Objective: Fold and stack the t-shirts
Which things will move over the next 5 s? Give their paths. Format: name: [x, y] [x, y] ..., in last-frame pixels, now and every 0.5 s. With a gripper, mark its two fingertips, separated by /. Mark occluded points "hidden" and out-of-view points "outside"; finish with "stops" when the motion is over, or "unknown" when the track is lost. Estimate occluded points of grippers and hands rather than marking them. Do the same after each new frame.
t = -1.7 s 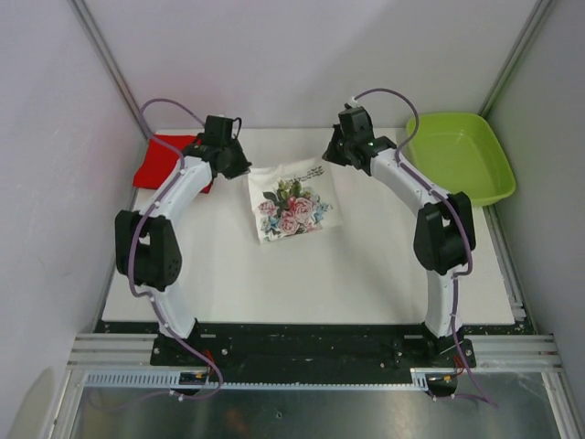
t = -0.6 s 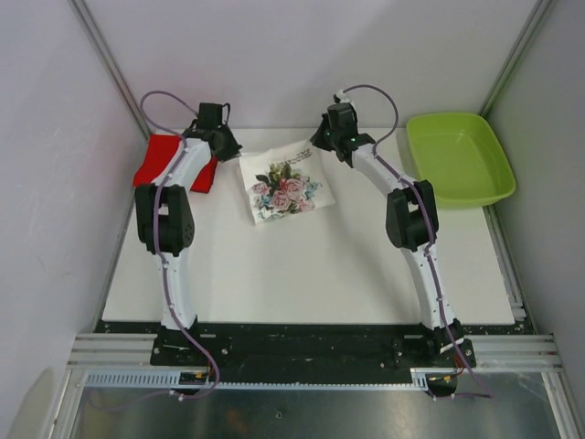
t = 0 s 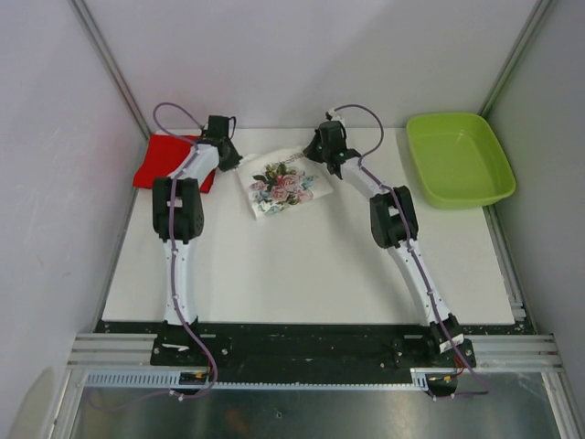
white floral t-shirt: [284, 181] [290, 200] [294, 217] [289, 205] [285, 204] [281, 204] stops
robot's left gripper: [236, 166]/[236, 166] [244, 178]/[244, 178] [244, 198]/[244, 198] [237, 183]/[237, 183] [232, 187]/[232, 187] [228, 189]/[228, 189] [217, 202]/[228, 196] [243, 184]/[246, 183] [262, 232]/[262, 232] [244, 202]/[247, 200] [205, 169]/[212, 165]
robot's right gripper: [306, 152]/[306, 152] [318, 174]/[318, 174] [328, 187]/[328, 187] [314, 159]/[314, 159] [308, 160]/[308, 160] [307, 161]/[307, 161] [321, 168]/[333, 171] [335, 177]/[337, 178] [323, 205]/[324, 205] [311, 194]/[318, 195] [282, 202]/[291, 202]

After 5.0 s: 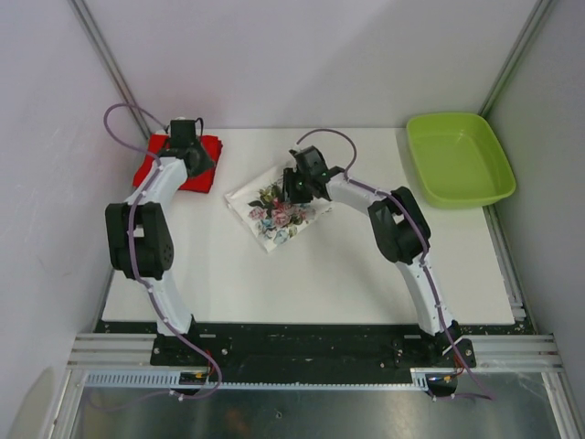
white floral t-shirt: [280, 205] [308, 206] [322, 212] [328, 216] [328, 216] [328, 216] [328, 216] [328, 216] [328, 216] [328, 216] [334, 222]
folded red t-shirt: [177, 163] [177, 163] [177, 163] [177, 163] [177, 163] [177, 163] [198, 173] [219, 185] [235, 194] [238, 196] [240, 197]
robot's left gripper: [203, 170]/[211, 166] [202, 178]/[210, 174] [208, 182]/[218, 182] [205, 175]/[215, 176] [204, 183]/[215, 185] [207, 186]/[207, 186] [228, 193]/[228, 193] [257, 212]/[257, 212] [271, 218]/[271, 218] [274, 219]/[274, 219] [281, 220]/[288, 220]
robot's right gripper: [283, 202]/[291, 202] [308, 201]/[316, 204] [332, 212]/[340, 216] [334, 214]/[342, 219] [340, 203]/[349, 208] [344, 207]/[353, 212] [360, 224]/[369, 229] [373, 237]/[382, 242] [378, 235]/[389, 241] [377, 230]/[381, 232] [383, 243]/[383, 243]

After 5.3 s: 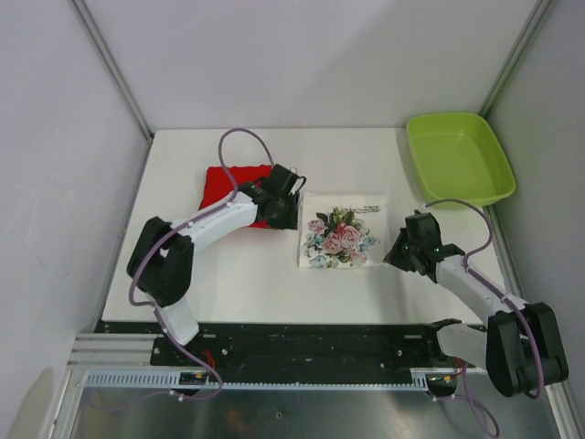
white floral t-shirt: [344, 230] [344, 230] [344, 230] [344, 230] [344, 231] [344, 230] [346, 227] [348, 219] [347, 206] [317, 184] [275, 175]
robot's left gripper: [286, 228]/[297, 228] [292, 256]/[305, 255] [295, 264]/[306, 261] [300, 264]/[305, 262] [304, 264]/[304, 264] [304, 258]/[304, 258] [310, 242]/[310, 242] [314, 227]/[314, 227] [304, 213]/[304, 213] [272, 192]/[272, 192] [230, 183]/[230, 183]
robot's right gripper: [386, 259]/[388, 260] [387, 232]/[399, 240] [382, 212]/[394, 220] [378, 203]/[389, 210] [380, 209]/[382, 211] [381, 206]/[381, 206] [372, 201]/[372, 201] [375, 192]/[375, 192] [373, 176]/[373, 176] [342, 153]/[342, 153] [294, 139]/[294, 139]

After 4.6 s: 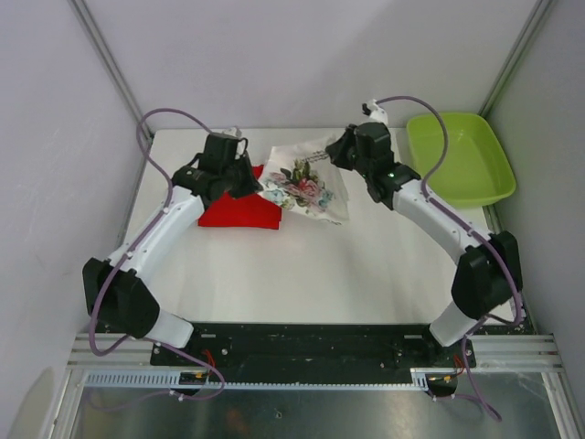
white floral t-shirt: [304, 180] [264, 173] [244, 180] [242, 185] [242, 188] stops
robot's left gripper: [261, 188]/[261, 188] [218, 183]/[218, 183] [199, 192]/[199, 192] [195, 202]/[195, 202] [193, 220]/[198, 216] [187, 206]/[196, 200] [215, 198]/[222, 195] [202, 181]/[211, 176] [210, 170]/[220, 163] [215, 166]/[220, 162] [212, 166]/[212, 166]
robot's right gripper: [329, 149]/[329, 149] [284, 139]/[284, 139] [272, 147]/[272, 147] [271, 150]/[271, 150] [272, 155]/[283, 157] [300, 165]/[311, 168] [290, 170]/[303, 174] [286, 153]/[299, 157] [285, 156]/[298, 160] [284, 161]/[294, 164] [284, 163]/[284, 163]

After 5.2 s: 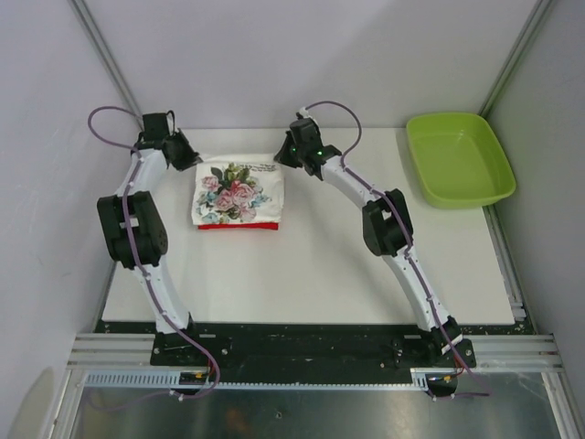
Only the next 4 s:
white floral t-shirt: [239, 190] [239, 191] [239, 191] [239, 191] [239, 191] [231, 182] [212, 163] [206, 156] [206, 155]
folded red t-shirt: [240, 197] [240, 197] [240, 197] hidden hidden [231, 186] [213, 169] [206, 162] [206, 161]
robot's left gripper: [200, 161]/[200, 161] [188, 175]/[203, 164] [243, 167]/[259, 162] [281, 227]/[302, 222] [272, 237]/[289, 226] [257, 222]/[272, 210] [227, 200]/[241, 190] [221, 196]/[240, 185] [259, 208]/[289, 204]
robot's right gripper: [278, 159]/[278, 159] [278, 162]/[292, 167] [321, 155]/[338, 162] [346, 184]/[363, 193] [351, 191]/[368, 199] [352, 193]/[370, 201] [350, 192]/[367, 200] [349, 194]/[367, 202] [354, 184]/[377, 194]

